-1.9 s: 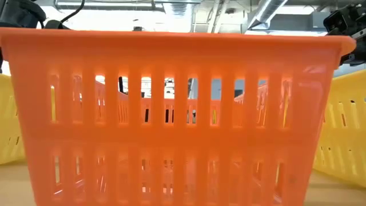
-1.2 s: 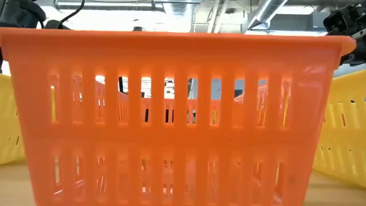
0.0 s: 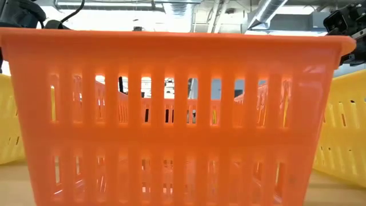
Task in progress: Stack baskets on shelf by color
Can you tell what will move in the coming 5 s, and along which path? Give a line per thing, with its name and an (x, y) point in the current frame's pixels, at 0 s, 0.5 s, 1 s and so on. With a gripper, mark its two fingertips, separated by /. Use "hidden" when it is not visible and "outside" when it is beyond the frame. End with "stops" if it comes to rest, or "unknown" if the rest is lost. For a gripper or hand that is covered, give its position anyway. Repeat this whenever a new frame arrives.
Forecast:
robot's left gripper: (102, 70)/(102, 70) (102, 70)/(102, 70) (103, 70)/(103, 70) (104, 68)/(104, 68) (105, 69)/(105, 69) (105, 27)/(105, 20) (104, 23)/(103, 13) stops
robot's right gripper: (294, 50)/(292, 52) (294, 50)/(292, 52) (294, 50)/(292, 52) (299, 8)/(297, 11) outside outside outside (304, 31)/(310, 36) (327, 65)/(336, 66) (343, 100)/(356, 101) (345, 122)/(360, 124)

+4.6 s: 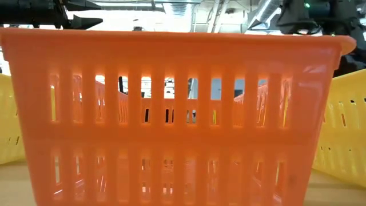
small orange basket: hidden hidden hidden (242, 34) (212, 18) (216, 72) (216, 74) (216, 75) (216, 77) (208, 88) (207, 106)
robot's left gripper: (104, 20)/(103, 10) (104, 21)/(103, 10) (104, 21)/(103, 11) (104, 21)/(103, 11) (104, 25)/(103, 15) stops
robot's right gripper: (355, 107)/outside (350, 127)/(364, 128) (340, 122)/(341, 123) (248, 35)/(248, 35) (219, 27)/(219, 27) (222, 86)/(223, 86) (226, 94)/(226, 94) (227, 95)/(227, 95) (218, 89)/(218, 89) (210, 96)/(210, 96) (221, 111)/(221, 111)

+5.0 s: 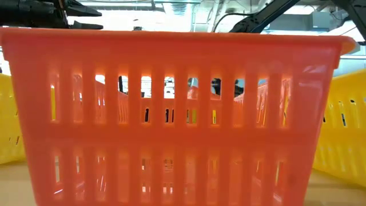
small orange basket: (207, 105) (207, 109) (208, 112) stops
robot's right gripper: (219, 111)/(219, 111) (227, 106)/(227, 106) (222, 105)/(228, 106) (203, 95)/(210, 99) (184, 78)/(189, 83) (198, 80)/(198, 80) (202, 84)/(202, 84) (204, 88)/(204, 88) (213, 116)/(213, 116) (227, 116)/(227, 116) (224, 98)/(224, 98)

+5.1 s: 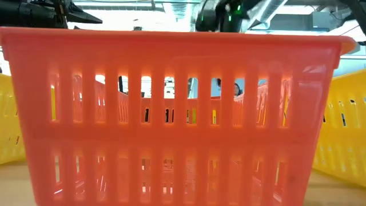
robot's left gripper: (104, 34)/(104, 24) (104, 34)/(104, 24) (104, 34)/(104, 24) (104, 34)/(104, 24) (104, 34)/(104, 24) (102, 45)/(102, 38) (102, 44)/(102, 44) (77, 62)/(77, 62) (46, 74)/(46, 74) (32, 81)/(45, 81) (28, 80)/(48, 82)
robot's right gripper: (216, 85)/(216, 85) (178, 80)/(178, 80) (187, 101)/(187, 101) (196, 101)/(196, 101) (201, 99)/(201, 99) (196, 16)/(196, 16) outside outside outside outside outside

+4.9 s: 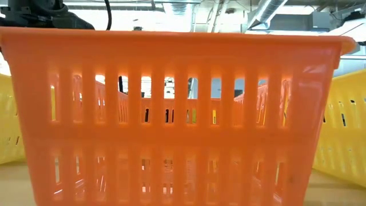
small orange basket: hidden hidden hidden hidden (117, 30) (131, 20) (162, 8) (189, 24) (212, 25) (206, 26) (201, 26)
robot's left gripper: (25, 80)/(45, 82) (6, 100)/(28, 103) (21, 125)/(43, 125) (42, 124)/(43, 124) (92, 57)/(92, 57) (119, 22)/(119, 22) (155, 14)/(155, 14) (179, 32)/(179, 32) (202, 41)/(202, 41) (181, 62)/(181, 62) (187, 31)/(187, 31)

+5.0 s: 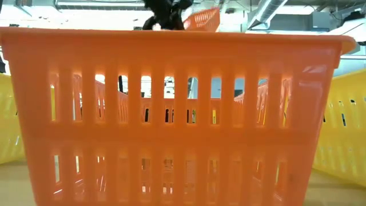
small orange basket: (201, 26) (200, 18) (199, 10) (200, 10) (199, 11) (199, 13) (202, 12) (203, 12) (204, 13) (203, 14) (229, 35)
robot's left gripper: (187, 31)/(187, 31) (189, 12)/(189, 12) (190, 12)/(190, 12) (191, 12)/(191, 12) (191, 13)/(191, 13) (189, 17)/(189, 17) (192, 13)/(192, 13) (192, 13)/(192, 13) (192, 11)/(193, 10) outside outside
robot's right gripper: outside outside outside outside (220, 3)/(230, 5) outside outside outside/(228, 1) (223, 1)/(223, 1) (220, 0)/(220, 0) (239, 28)/(239, 28)

